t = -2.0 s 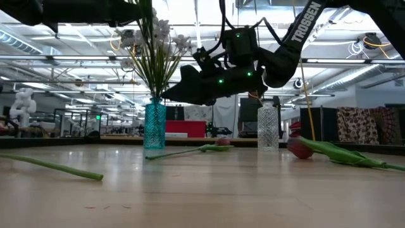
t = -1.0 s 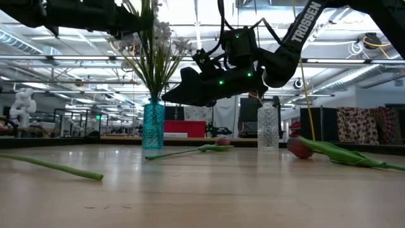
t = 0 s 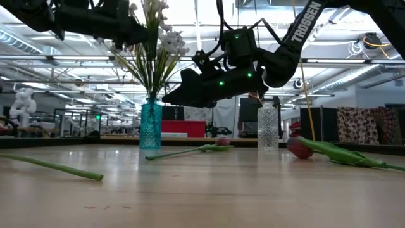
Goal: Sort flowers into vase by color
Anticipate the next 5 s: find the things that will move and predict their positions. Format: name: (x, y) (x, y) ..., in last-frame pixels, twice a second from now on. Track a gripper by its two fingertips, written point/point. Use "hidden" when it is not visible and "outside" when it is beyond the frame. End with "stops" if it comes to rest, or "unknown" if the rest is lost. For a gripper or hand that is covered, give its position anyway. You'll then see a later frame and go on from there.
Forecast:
blue glass vase: (151, 125) (148, 125) (148, 125) (150, 125) (151, 125) (147, 125) (137, 124) (135, 124) (134, 124) stops
white flower bunch: (151, 46) (152, 52) (155, 57) (157, 60) (156, 60) (151, 56) (143, 53) (140, 52) (139, 51) stops
white flower bunch: (154, 67) (151, 67) (152, 68) (153, 68) (155, 68) (151, 68) (141, 67) (140, 67) (138, 66) stops
robot's left gripper: (157, 36)/(157, 36) (156, 46)/(157, 46) (160, 59)/(161, 59) (159, 66)/(161, 65) (158, 62)/(161, 59) (154, 54)/(159, 49) (150, 44)/(155, 37) (150, 43)/(154, 34) (150, 45)/(153, 38) (150, 42)/(153, 37) (151, 41)/(152, 36)
robot's right gripper: (162, 99)/(169, 101) (161, 99)/(169, 101) (162, 103)/(169, 105) (162, 104)/(170, 106) (163, 105)/(170, 107) (163, 108)/(171, 109) (163, 108)/(171, 110) (162, 76)/(169, 81) (163, 71)/(170, 77) (148, 52)/(156, 58) (146, 50)/(152, 55)

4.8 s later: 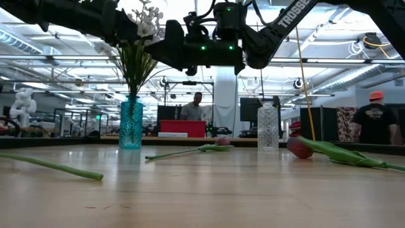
blue glass vase: (131, 124) (132, 124) (128, 124) (123, 124) (120, 124) (115, 123) (110, 123) stops
white flower bunch: (136, 50) (137, 49) (134, 48) (128, 46) (125, 45) (121, 45) stops
white flower bunch: (135, 65) (137, 65) (133, 65) (128, 64) (125, 63) (121, 63) (118, 63) stops
robot's left gripper: (150, 42)/(153, 37) (151, 40)/(152, 36) (147, 39)/(149, 34) (142, 36)/(142, 32) (136, 35)/(134, 30) (132, 30)/(132, 27) stops
robot's right gripper: (145, 49)/(152, 55) (146, 50)/(151, 55) (146, 55)/(151, 59) (147, 56)/(152, 59) (147, 57)/(151, 61) (147, 56)/(152, 60) (142, 66)/(148, 70) (111, 89)/(124, 96) (111, 83)/(126, 91) (103, 88)/(119, 95) (98, 90)/(112, 96)

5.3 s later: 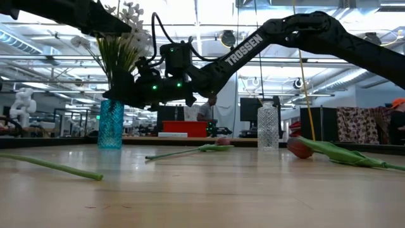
blue glass vase: (111, 123) (111, 123) (122, 124) (130, 124) stops
white flower bunch: (118, 46) (118, 46) (123, 46) (127, 47) (128, 51) (124, 51) (121, 51) (118, 51) (119, 52) stops
white flower bunch: (118, 63) (119, 63) (125, 63) (130, 63) (131, 65) (132, 65) stops
robot's left gripper: (131, 33)/(132, 30) (131, 33)/(132, 29) (133, 26)/(135, 21) (137, 26)/(137, 20) (132, 40)/(132, 35) (123, 45)/(121, 39) (115, 45)/(111, 39) (116, 23)/(112, 15) (116, 27)/(114, 14) (122, 35)/(118, 28) (120, 39)/(116, 35)
robot's right gripper: (104, 94)/(113, 98) (106, 95)/(113, 98) (118, 99)/(124, 101) (124, 101)/(131, 103) (127, 106)/(133, 107) stops

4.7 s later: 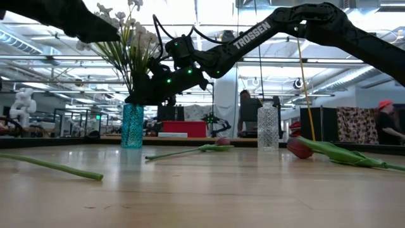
blue glass vase: (132, 124) (132, 124) (132, 124) (132, 124) (134, 124) (141, 125) (144, 125) (146, 125) (149, 125) stops
white flower bunch: (121, 53) (121, 53) (121, 53) (121, 53) (122, 54) (128, 59) (133, 61) (134, 62) (137, 62) (139, 63) (141, 64)
white flower bunch: (135, 65) (135, 65) (135, 65) (135, 65) (136, 66) (142, 68) (145, 69) (146, 69) (149, 68) stops
robot's left gripper: (121, 39)/(117, 33) (120, 38)/(116, 35) (117, 40)/(111, 37) (113, 44)/(110, 42) (113, 47)/(112, 45) (113, 47)/(111, 45) (117, 38)/(116, 36) (116, 11)/(116, 7) (117, 50)/(119, 48) (123, 56)/(125, 54) (122, 58)/(124, 56)
robot's right gripper: (128, 108)/(134, 109) (128, 108)/(134, 109) (128, 107)/(134, 109) (128, 107)/(134, 108) (129, 107)/(135, 108) (139, 110)/(145, 111) (142, 113)/(148, 114) (143, 113)/(149, 114) (145, 109)/(151, 111) (141, 107)/(154, 111) (145, 108)/(157, 111)

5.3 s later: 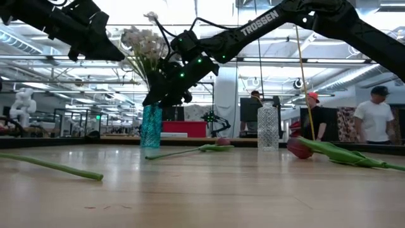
blue glass vase: (151, 125) (151, 125) (150, 125) (147, 125) (145, 125) stops
robot's left gripper: (122, 59)/(124, 57) (122, 60)/(125, 59) (122, 60)/(125, 59) (122, 60)/(125, 59) (124, 71)/(127, 70) (129, 80)/(133, 80) (127, 83)/(131, 83) (127, 83)/(131, 83) (127, 83)/(131, 83) (131, 85)/(133, 84) (121, 67)/(122, 64)
robot's right gripper: (145, 107)/(157, 110) (145, 106)/(159, 109) (145, 107)/(159, 108) (143, 107)/(159, 107) (139, 107)/(152, 104) (136, 107)/(149, 103) (138, 108)/(150, 104) (142, 111)/(155, 106) (151, 121)/(163, 114) (177, 112)/(184, 108) (209, 98)/(207, 102)

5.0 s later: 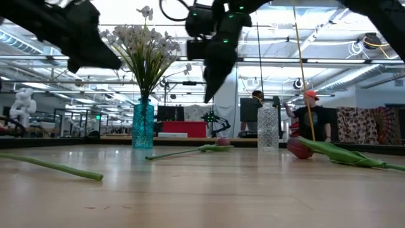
robot's left gripper: (121, 67)/(122, 64) (121, 28)/(121, 24) (142, 33)/(141, 28) (166, 34)/(167, 31) (174, 48)/(177, 45) (195, 38)/(196, 32) (224, 63)/(229, 60) (211, 97)/(226, 93) (198, 108)/(212, 107) (196, 113)/(209, 112) (193, 134)/(206, 136)
robot's right gripper: (209, 98)/(207, 102) (251, 74)/(250, 83) (269, 58)/(273, 68) (271, 64)/(273, 67) (273, 76)/(273, 77) (268, 90)/(269, 92) (272, 98)/(272, 99) (279, 103)/(279, 103) stops

